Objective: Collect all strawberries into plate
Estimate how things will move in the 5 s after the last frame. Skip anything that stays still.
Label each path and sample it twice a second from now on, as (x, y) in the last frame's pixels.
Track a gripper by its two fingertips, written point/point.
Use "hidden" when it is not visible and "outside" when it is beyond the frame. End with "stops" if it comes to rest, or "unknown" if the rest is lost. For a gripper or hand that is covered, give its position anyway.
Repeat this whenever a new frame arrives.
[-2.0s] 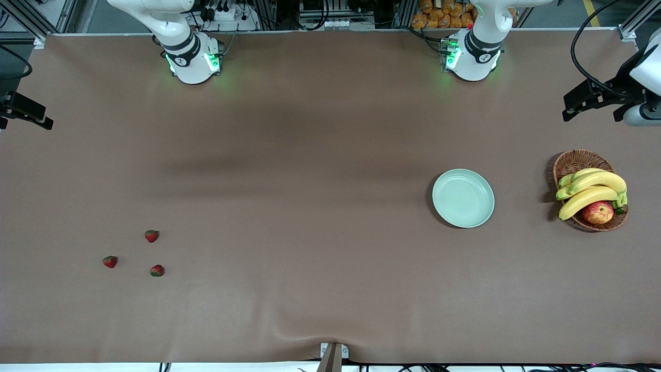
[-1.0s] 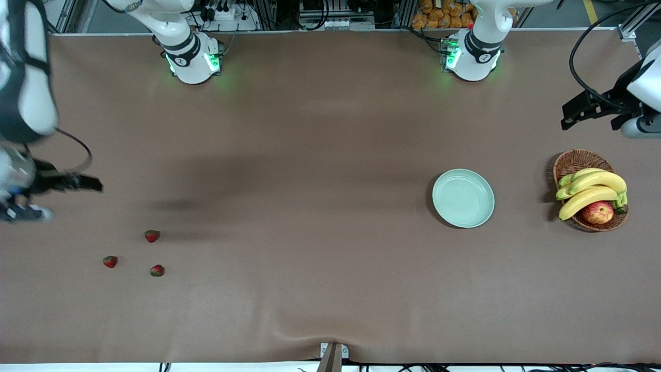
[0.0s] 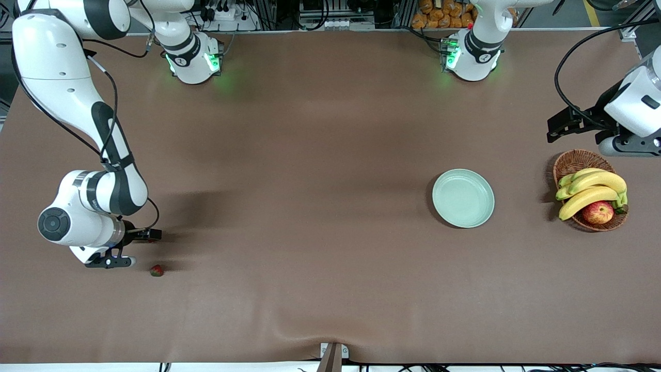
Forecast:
red strawberry: (152, 236) (152, 236) (187, 238) (263, 230) (307, 216) (307, 218) (301, 220) (299, 221) (301, 222) (302, 222) hidden
robot's left gripper: (550, 139)/(594, 140) (548, 139)/(592, 140) (549, 140)/(593, 141) (551, 141)/(595, 141) (551, 142)/(594, 142) (530, 142)/(572, 143) (407, 175)/(444, 173) (333, 213)/(363, 203) (300, 226)/(324, 213) (293, 230)/(313, 215) (294, 227)/(311, 216)
robot's right gripper: (131, 236)/(158, 236) (143, 235)/(156, 235) (170, 239)/(179, 239) (264, 228)/(273, 228) (301, 215)/(311, 215) (281, 224)/(306, 227) (152, 256)/(178, 266) (144, 269)/(171, 273) (140, 272)/(168, 271) (146, 272)/(162, 272) (149, 273)/(158, 273)

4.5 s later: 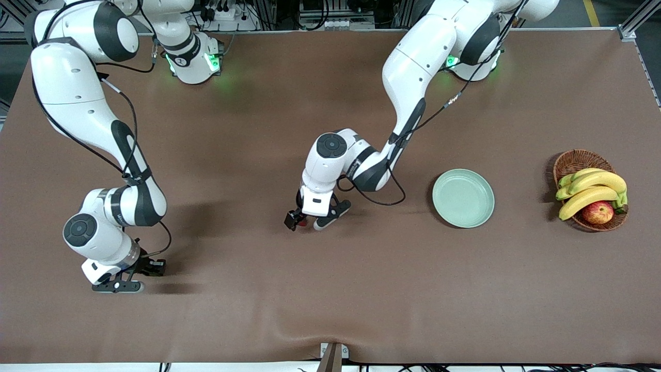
red strawberry: (303, 222) hidden hidden hidden hidden hidden (455, 197) hidden (446, 193) stops
robot's left gripper: (293, 229)/(312, 215) (295, 227)/(310, 216) (297, 228)/(304, 223) (371, 220)/(380, 212) (457, 208)/(465, 202) (471, 206)/(479, 201) (456, 208)/(477, 195) (392, 202)/(416, 186) (350, 208)/(371, 191) (350, 208)/(367, 192) (355, 208)/(361, 202)
robot's right gripper: (147, 272)/(161, 272) (149, 273)/(159, 273) (169, 262)/(178, 262) (241, 243)/(250, 243) (325, 206)/(335, 206) (345, 202)/(355, 201) (326, 208)/(353, 209) (227, 242)/(255, 247) (116, 261)/(147, 261) (92, 266)/(123, 259) (95, 260)/(124, 254)

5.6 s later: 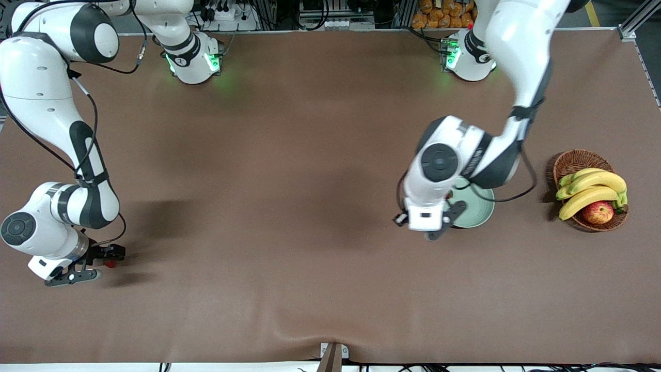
red strawberry: (109, 261) (109, 263) (153, 268) hidden hidden hidden hidden hidden hidden hidden hidden
robot's left gripper: (406, 219)/(413, 212) (474, 210)/(483, 204) (482, 203)/(490, 198) (475, 209)/(491, 200) (473, 191)/(501, 176) (418, 179)/(445, 164) (362, 197)/(386, 181) (340, 225)/(361, 208) (334, 224)/(351, 209) (338, 222)/(350, 212) (336, 220)/(344, 213)
robot's right gripper: (91, 261)/(120, 256) (102, 261)/(114, 260) (138, 269)/(148, 267) (248, 256)/(257, 253) (314, 220)/(323, 218) (327, 211)/(343, 209) (285, 228)/(314, 229) (189, 253)/(220, 254) (134, 223)/(168, 223) (83, 169)/(122, 167) (53, 151)/(95, 149)

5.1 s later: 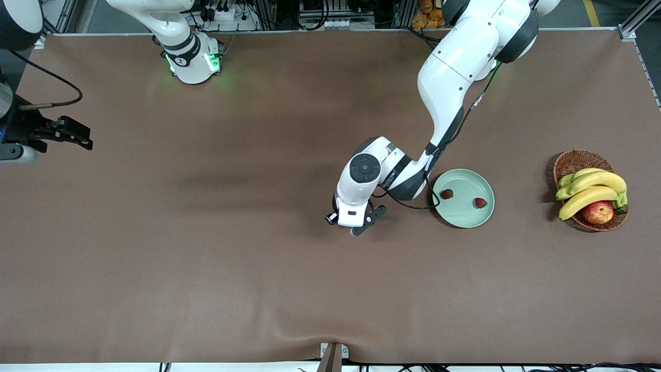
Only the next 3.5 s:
robot's left gripper: (336, 221)/(344, 215) (375, 229)/(383, 221) (457, 211)/(466, 205) (461, 203)/(475, 195) (493, 213)/(521, 194) (525, 179)/(562, 162) (558, 150)/(604, 144) (559, 142)/(605, 140)
robot's right gripper: (49, 149)/(91, 147) (49, 146)/(90, 146) (39, 145)/(81, 146) (23, 143)/(65, 146) stops

